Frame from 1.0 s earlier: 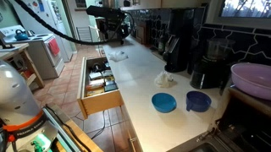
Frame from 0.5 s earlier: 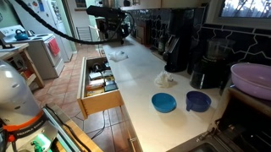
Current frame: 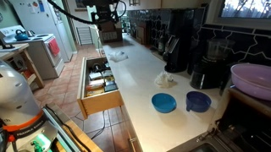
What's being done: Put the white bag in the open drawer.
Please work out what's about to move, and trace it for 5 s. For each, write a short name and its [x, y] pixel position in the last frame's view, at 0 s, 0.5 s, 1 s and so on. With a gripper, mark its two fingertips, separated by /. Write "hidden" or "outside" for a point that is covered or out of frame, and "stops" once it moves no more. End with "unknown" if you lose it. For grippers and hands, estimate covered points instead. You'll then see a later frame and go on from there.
white translucent plastic bag: [118, 56] [118, 56] [118, 56] [118, 56] [118, 56] [118, 56] [118, 56] [117, 58] [116, 59] [112, 63] [103, 70]
gripper: [115, 30]/[101, 31] [109, 28]/[97, 30] [108, 29]/[97, 31] [109, 34]/[99, 36] [112, 47]/[102, 48] [116, 52]/[107, 52] [119, 54]/[110, 54] [117, 56]/[114, 56] [114, 57]/[113, 57] [105, 56]/[105, 56] [96, 65]/[96, 65]

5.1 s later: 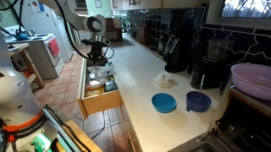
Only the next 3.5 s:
white translucent plastic bag: [102, 71] [97, 85] [98, 87] [100, 85] stops
gripper: [95, 67]/[95, 67] [91, 84]/[91, 84] [100, 83]/[100, 83] [106, 79]/[106, 79] [105, 74]/[105, 74] [107, 69]/[103, 69] [104, 58]/[94, 57] [91, 49]/[80, 47]

